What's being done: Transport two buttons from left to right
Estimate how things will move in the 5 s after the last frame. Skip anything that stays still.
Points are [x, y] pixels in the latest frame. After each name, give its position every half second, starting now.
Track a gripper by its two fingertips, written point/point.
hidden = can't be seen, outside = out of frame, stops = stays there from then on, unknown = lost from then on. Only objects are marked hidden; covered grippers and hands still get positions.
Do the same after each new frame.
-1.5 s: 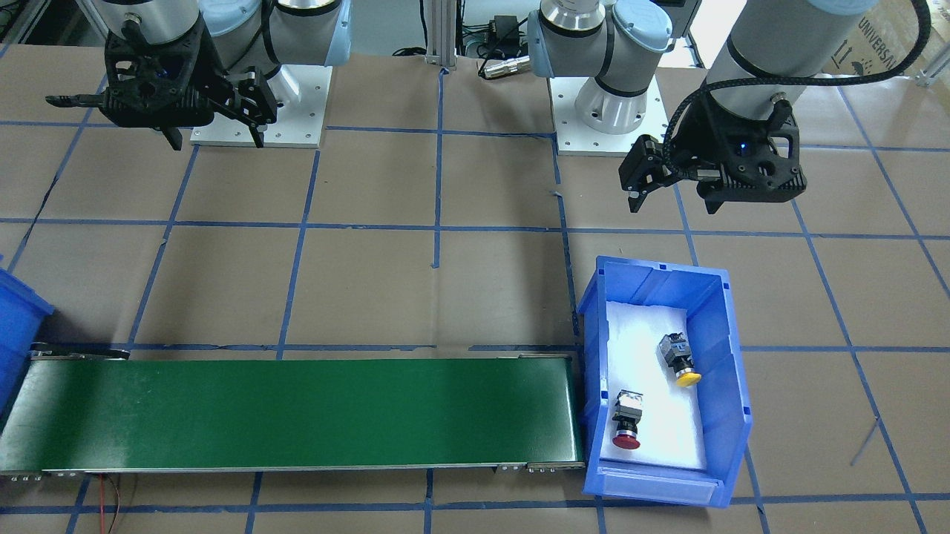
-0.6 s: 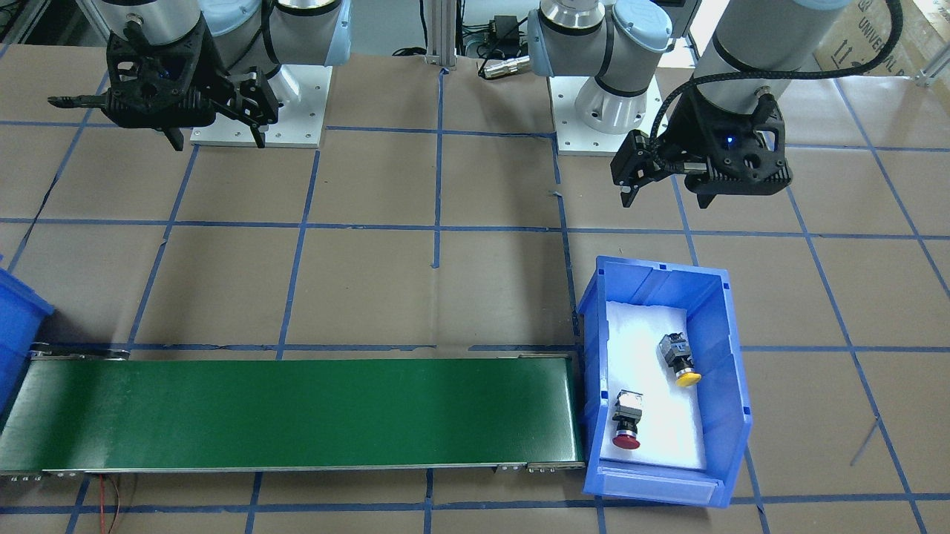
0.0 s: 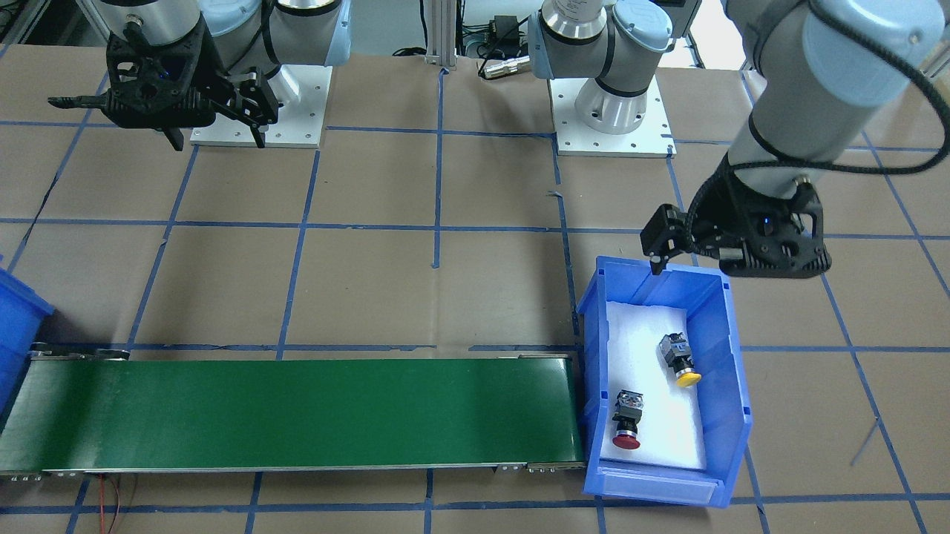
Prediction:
red push button: [628, 418] [628, 418] [628, 418] [628, 418] [628, 418] [628, 418] [630, 419] [636, 419] [641, 420] [632, 404] [617, 382]
robot's left gripper: [728, 272]/[657, 271] [743, 348]/[678, 340] [709, 385]/[650, 370] [682, 398]/[626, 379] [670, 423]/[616, 402] [670, 423]/[615, 405] [662, 419]/[609, 404] [656, 423]/[607, 408] [646, 422]/[617, 413] [663, 408]/[638, 403] [655, 376]/[629, 376]

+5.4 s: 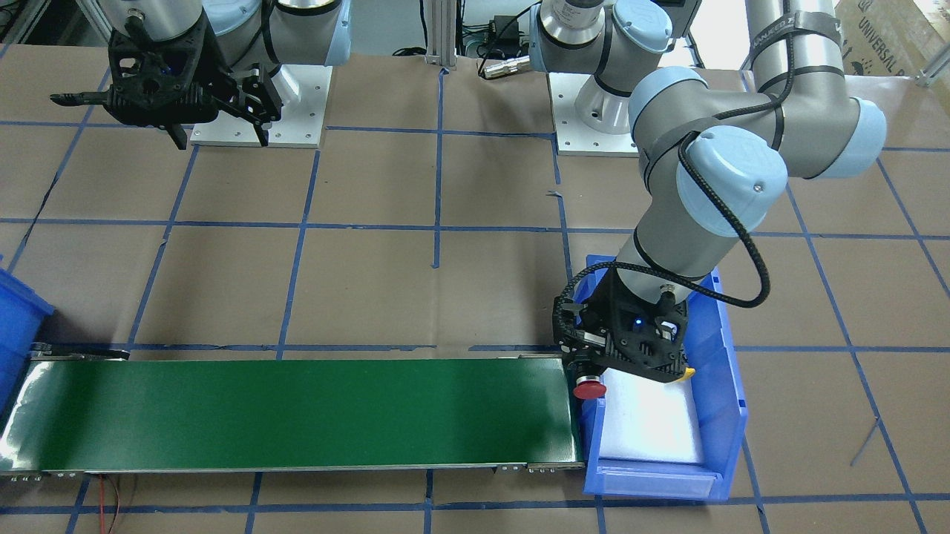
red push button: [588, 368] [568, 382] [547, 397] [533, 404] [525, 405] [516, 405] [507, 405] [497, 405] [488, 405] [479, 405] [470, 405]
robot's left gripper: [598, 368]/[570, 361] [562, 385]/[536, 374] [551, 400]/[525, 392] [549, 398]/[506, 389] [610, 367]/[545, 362] [690, 361]/[627, 366] [695, 353]/[636, 358] [680, 348]/[625, 355] [676, 356]/[622, 365] [678, 354]/[624, 364] [677, 344]/[625, 358]

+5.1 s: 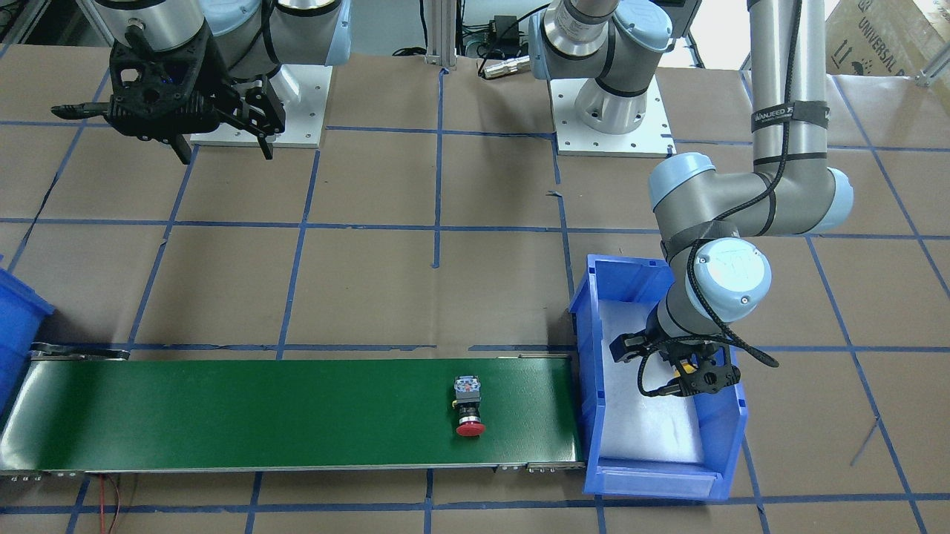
red push button: [468, 405] [460, 405] [450, 406] [440, 406] [432, 406] [422, 406] [413, 406] [403, 406] [394, 406] [384, 406] [375, 406]
robot's left gripper: [678, 343]/[626, 356] [686, 342]/[634, 356] [682, 340]/[630, 354] [673, 351]/[640, 360] [664, 356]/[657, 357] [661, 350]/[653, 352] [659, 346]/[641, 351] [695, 338]/[638, 342] [683, 365]/[626, 352] [683, 373]/[627, 354] [684, 375]/[629, 356]

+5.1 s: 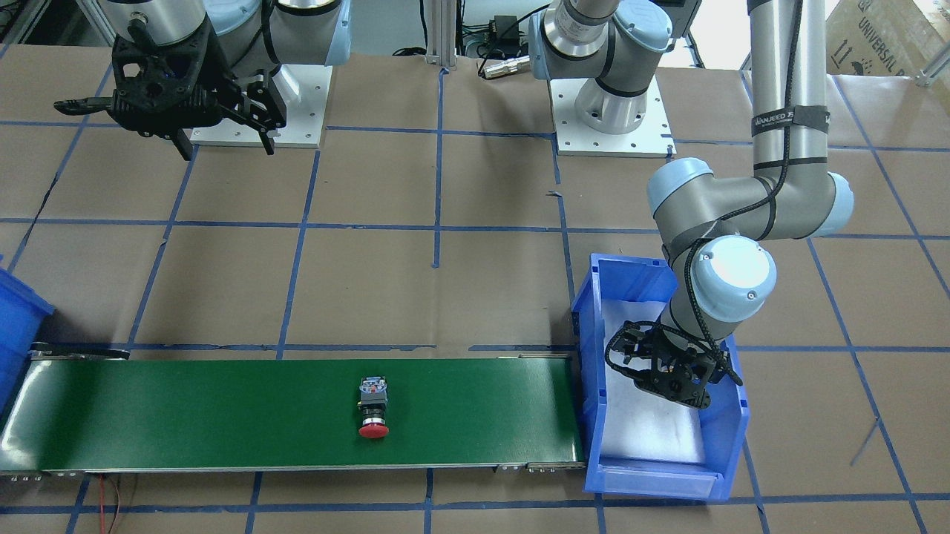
red push button: [373, 406] [365, 407] [356, 408] [348, 408] [339, 408] [329, 408] [320, 408] [311, 408] [302, 408] [293, 408] [284, 408]
robot's left gripper: [683, 377]/[629, 358] [687, 383]/[633, 366] [692, 385]/[642, 371] [685, 386]/[654, 377] [679, 385]/[662, 382] [672, 363]/[654, 363] [646, 336]/[628, 338] [591, 331]/[574, 335] [556, 360]/[540, 364] [547, 394]/[532, 398] [559, 402]/[541, 405]
robot's right gripper: [268, 153]/[194, 159] [268, 154]/[194, 159] [267, 153]/[193, 158] [269, 153]/[195, 157] [269, 153]/[195, 158] [268, 156]/[194, 160] [269, 156]/[194, 161] [265, 160]/[191, 164] [265, 218]/[192, 223] [287, 291]/[219, 299] [295, 337]/[232, 341]

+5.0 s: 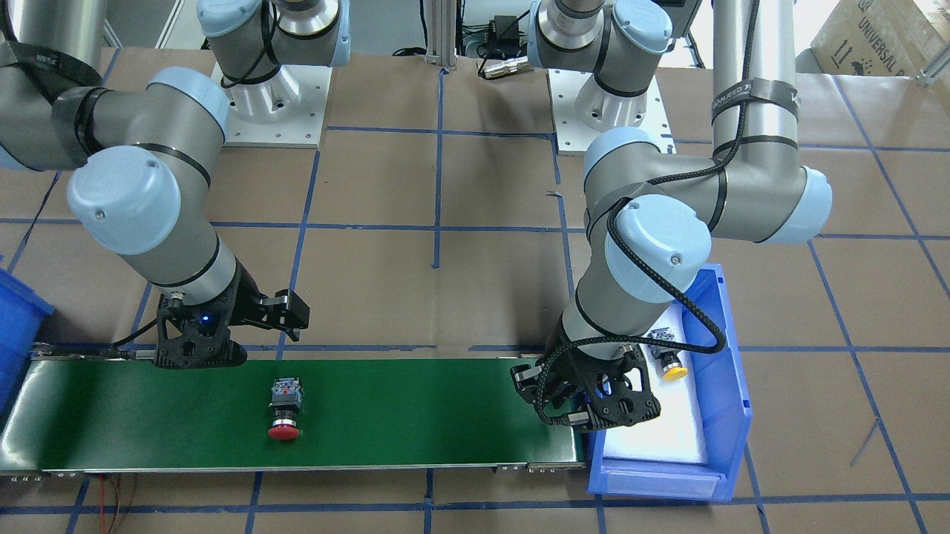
red push button: [285, 408] [276, 408] [267, 408] [257, 409] hidden hidden hidden hidden hidden hidden hidden
robot's left gripper: [555, 403]/[538, 406] [660, 389]/[624, 396] [701, 367]/[663, 377] [673, 353]/[640, 367] [672, 342]/[637, 355] [668, 346]/[636, 357] [681, 358]/[648, 368] [682, 353]/[640, 362] [676, 354]/[635, 359] [667, 355]/[637, 358] [672, 354]/[648, 357]
robot's right gripper: [295, 335]/[231, 339] [298, 363]/[235, 367] [295, 387]/[232, 392] [284, 394]/[230, 399] [246, 390]/[218, 392] [57, 347]/[23, 355] outside outside outside stops

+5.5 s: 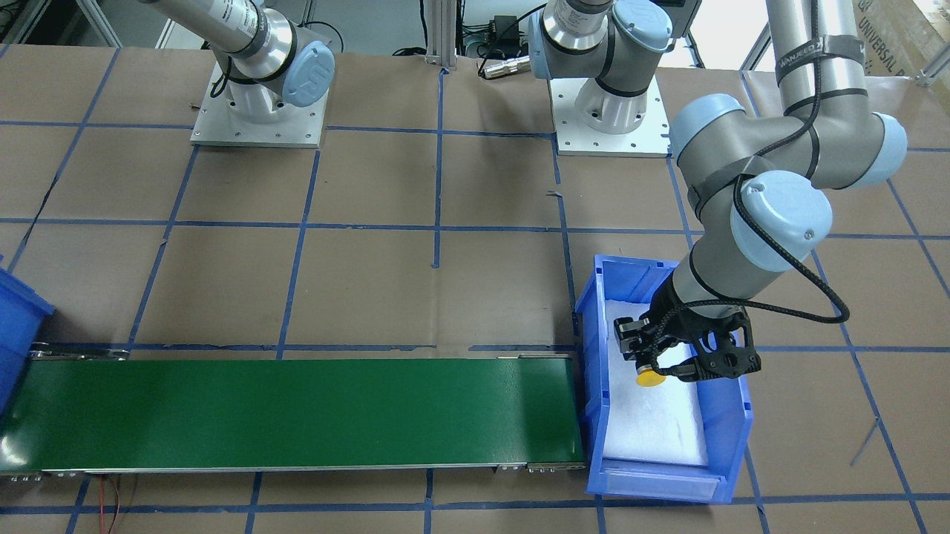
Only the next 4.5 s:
yellow push button: [646, 357] [608, 363] [585, 385] [565, 410] [550, 425] [546, 429] [543, 430] [543, 430] [540, 421] [535, 404]
robot's left gripper: [651, 351]/[626, 355] [610, 352]/[585, 358] [575, 373]/[551, 380] [562, 394]/[539, 402] [552, 416]/[529, 424] [546, 418]/[523, 425] [544, 418]/[522, 426] [544, 418]/[521, 425] [543, 414]/[520, 421] [539, 397]/[516, 401]
robot's right gripper: outside outside outside outside outside [31, 245]/outside [127, 259]/[49, 260] [151, 252]/[74, 253] [156, 251]/[80, 252] [182, 241]/[107, 242]

